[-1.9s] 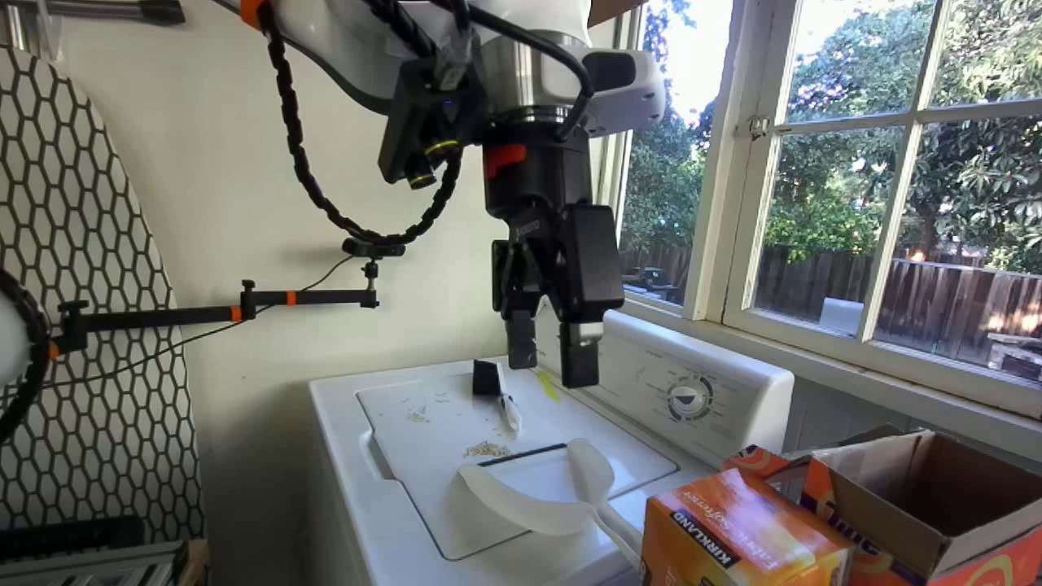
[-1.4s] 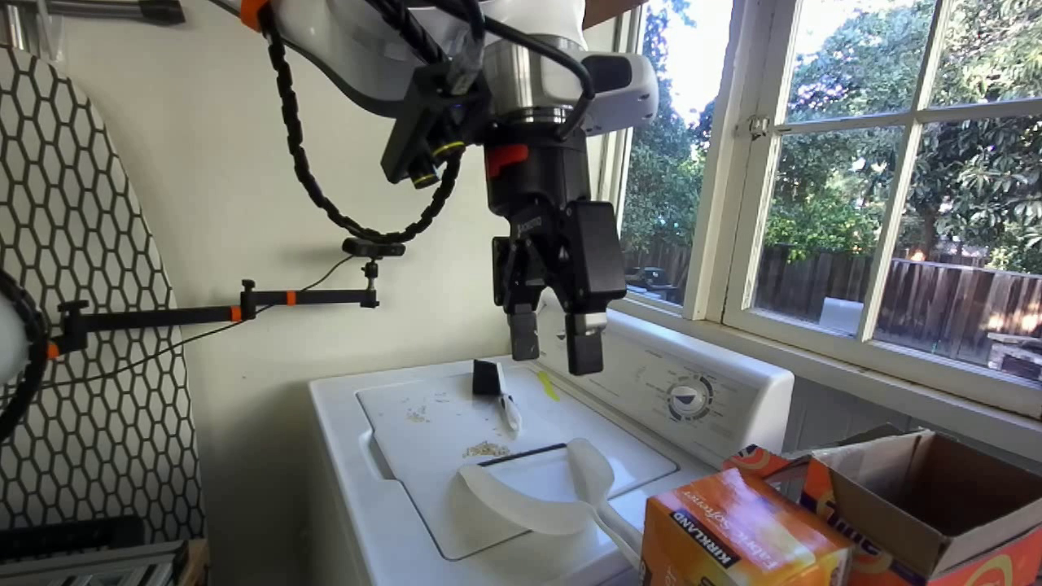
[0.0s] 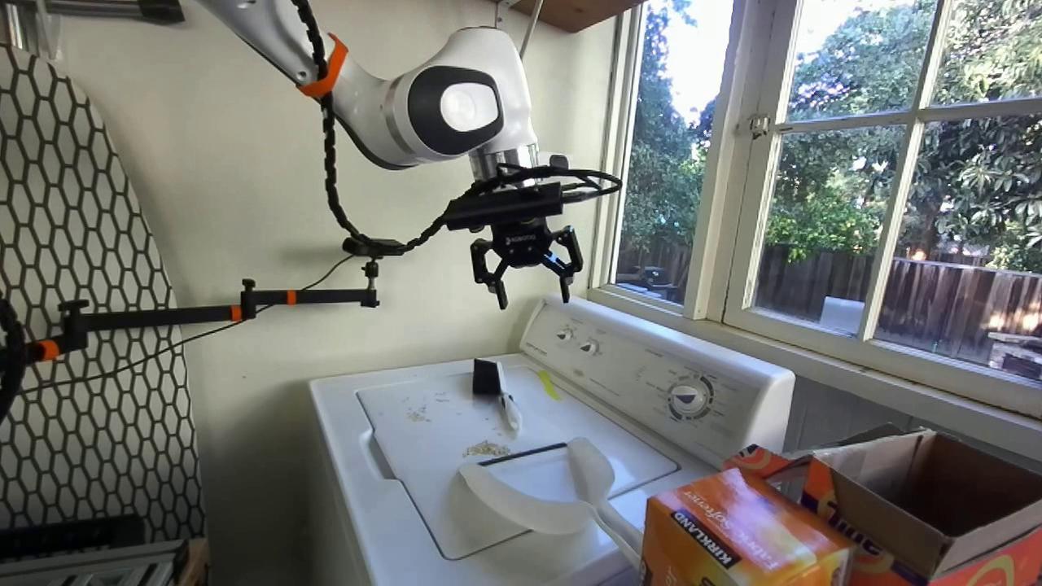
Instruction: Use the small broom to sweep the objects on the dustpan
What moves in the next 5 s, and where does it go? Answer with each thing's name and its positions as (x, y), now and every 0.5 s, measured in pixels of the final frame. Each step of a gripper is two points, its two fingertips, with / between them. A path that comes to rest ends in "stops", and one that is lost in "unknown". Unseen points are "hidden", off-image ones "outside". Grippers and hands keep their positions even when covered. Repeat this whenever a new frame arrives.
gripper: (565, 302)/(508, 309) (569, 298)/(511, 306) (544, 295)/(493, 310) (525, 313)/(481, 328) (506, 338)/(464, 346) (504, 348)/(463, 353) (510, 352)/(467, 355) (504, 373)/(461, 373) (512, 392)/(470, 393) (521, 403)/(479, 406) (521, 413)/(487, 415)

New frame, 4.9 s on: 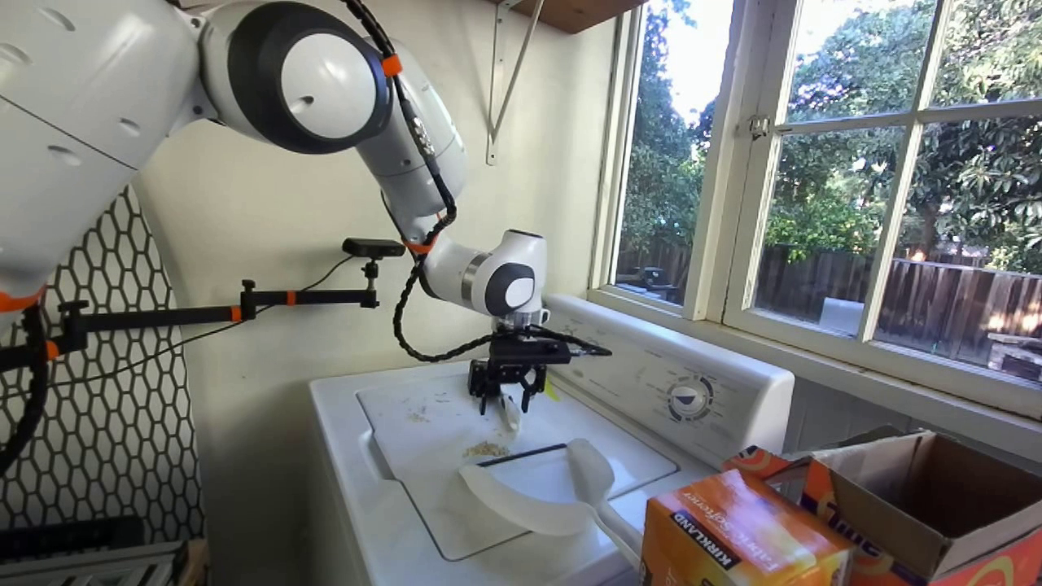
small broom with black bristles and white handle: (497, 394) (500, 391) (508, 386) (529, 379) (529, 371) (529, 368) (521, 367) (532, 358) (520, 360) (508, 362) (496, 364)
gripper: (524, 410)/(484, 412) (513, 418)/(497, 419) (536, 409)/(523, 412) (561, 391)/(548, 396) (561, 373)/(551, 382) (562, 363)/(554, 373) (553, 357)/(545, 368) (565, 342)/(559, 353) (562, 330)/(559, 342) (545, 337)/(543, 350) (539, 334)/(539, 348)

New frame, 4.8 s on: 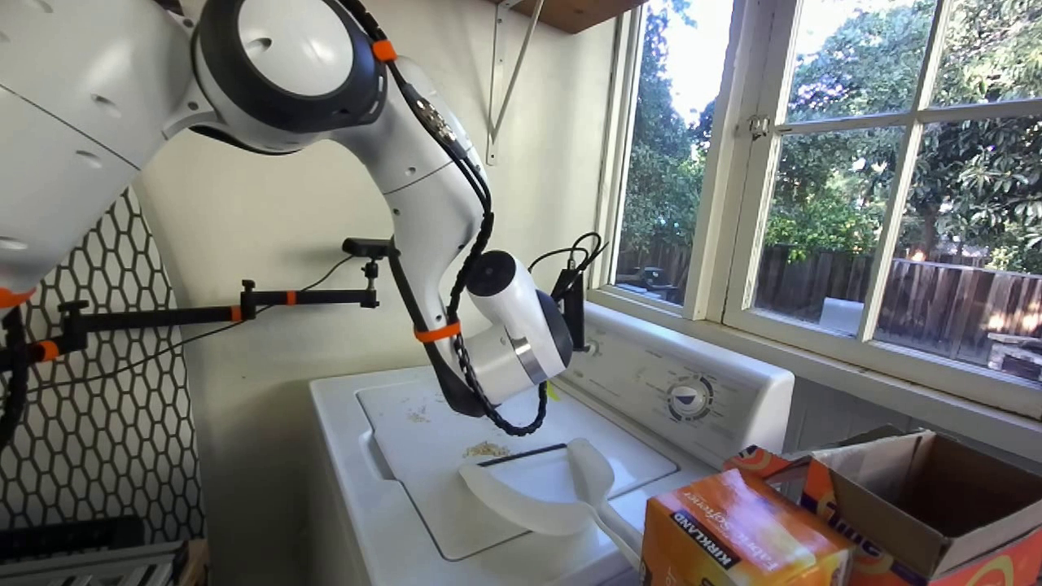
small broom with black bristles and white handle: (502, 363) (488, 366) (487, 370) (490, 375) (493, 380) (507, 389) (522, 398) (537, 401) (553, 378) (560, 355) (538, 338)
pile of tan crumbs: (485, 449) (485, 449) (485, 449) (485, 449) (485, 449) (492, 455) (499, 461) (506, 465) (512, 465) stops
gripper: (539, 336)/(539, 349) (534, 334)/(536, 348) (528, 335)/(531, 348) (530, 332)/(534, 345) (536, 330)/(541, 343) (546, 331)/(552, 344) (562, 336)/(569, 349) (597, 345)/(604, 357) (609, 324)/(616, 335) (606, 291)/(613, 302) (575, 274)/(581, 285)

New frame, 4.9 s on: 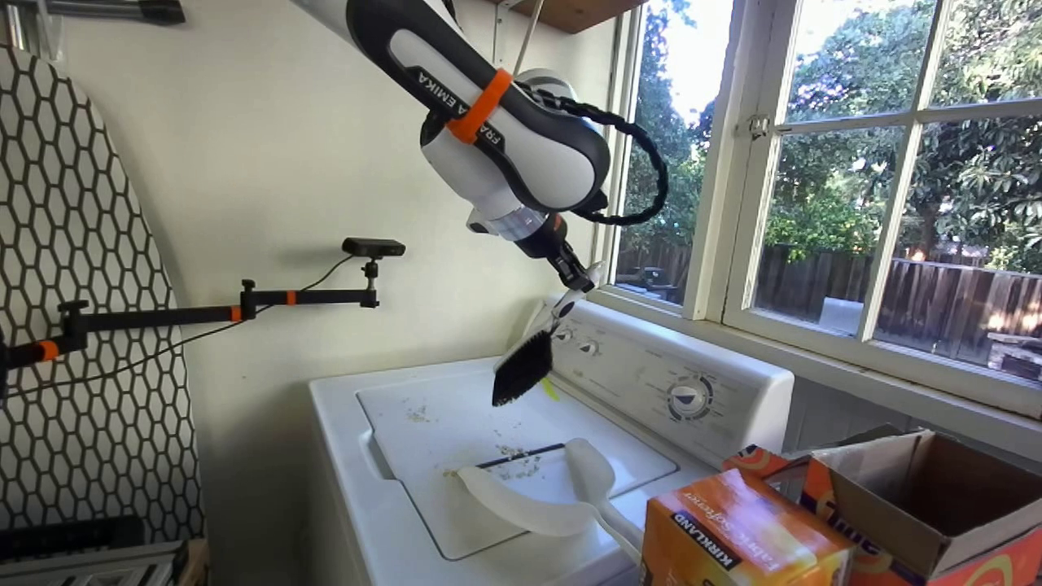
small broom with black bristles and white handle: (541, 337) (532, 341) (532, 358) (541, 382) (551, 397) (564, 396) (578, 360) (548, 340) (516, 348) (513, 368) (512, 388)
gripper: (583, 278)/(589, 289) (565, 275)/(570, 286) (568, 309)/(572, 320) (591, 331)/(595, 343) (603, 341)/(608, 354) (616, 332)/(620, 344) (614, 284)/(619, 295) (582, 273)/(586, 284) (550, 292)/(554, 304) (551, 324)/(554, 337) (565, 337)/(567, 350)

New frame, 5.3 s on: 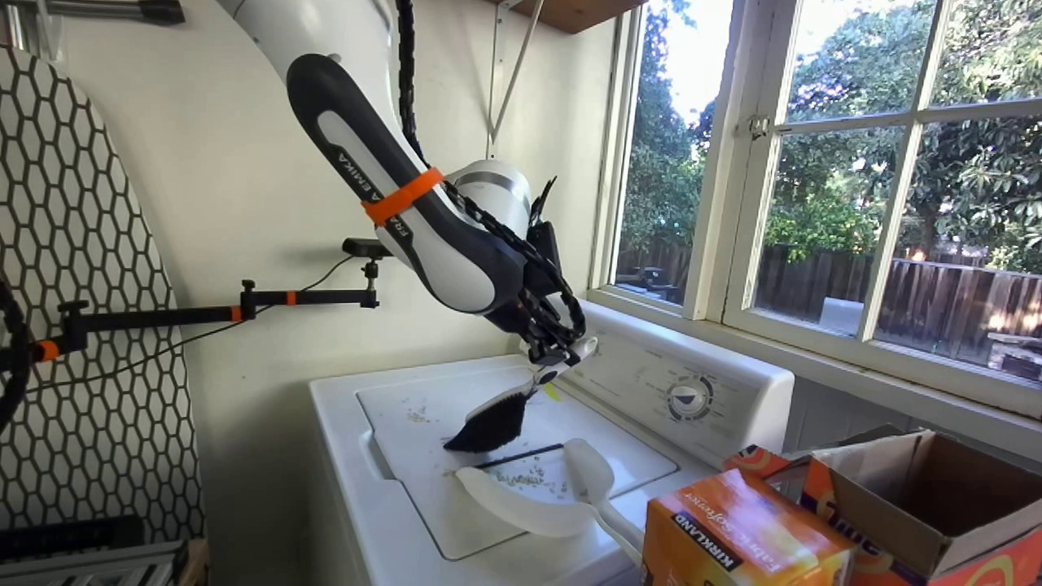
small broom with black bristles and white handle: (516, 399) (517, 410) (534, 405) (555, 399) (545, 361) (497, 325) (475, 330) (455, 338) (435, 347) (446, 364) (458, 382)
gripper: (572, 348)/(574, 361) (577, 358)/(579, 371) (590, 343)/(592, 356) (607, 325)/(609, 338) (589, 290)/(592, 301) (541, 264)/(543, 276) (498, 271)/(501, 283) (482, 287)/(485, 299) (479, 300)/(482, 312) (492, 322)/(494, 334) (514, 341)/(515, 354)

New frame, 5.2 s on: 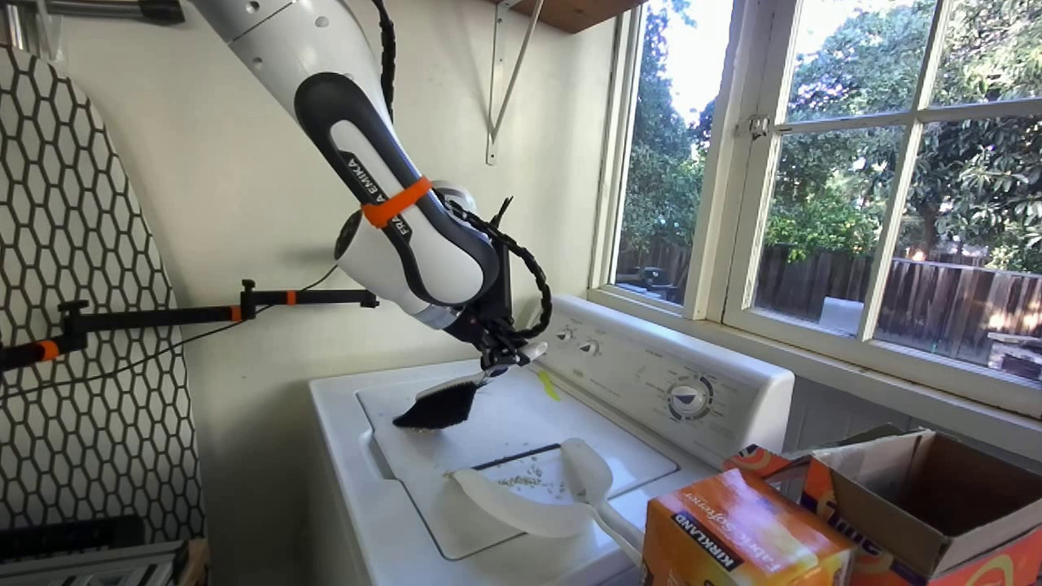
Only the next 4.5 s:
small broom with black bristles and white handle: (462, 389) (475, 397) (488, 405) (503, 411) (519, 415) (539, 409) (548, 384) (530, 360) (495, 352) (481, 344)
pile of tan crumbs: (418, 428) (422, 435) (425, 443) (427, 450) stops
gripper: (522, 348)/(523, 361) (534, 359)/(535, 372) (552, 364)/(552, 378) (570, 366)/(570, 380) (585, 363)/(586, 377) (600, 350)/(601, 364) (609, 321)/(610, 335) (581, 291)/(583, 303) (543, 310)/(545, 323) (539, 293)/(540, 306)

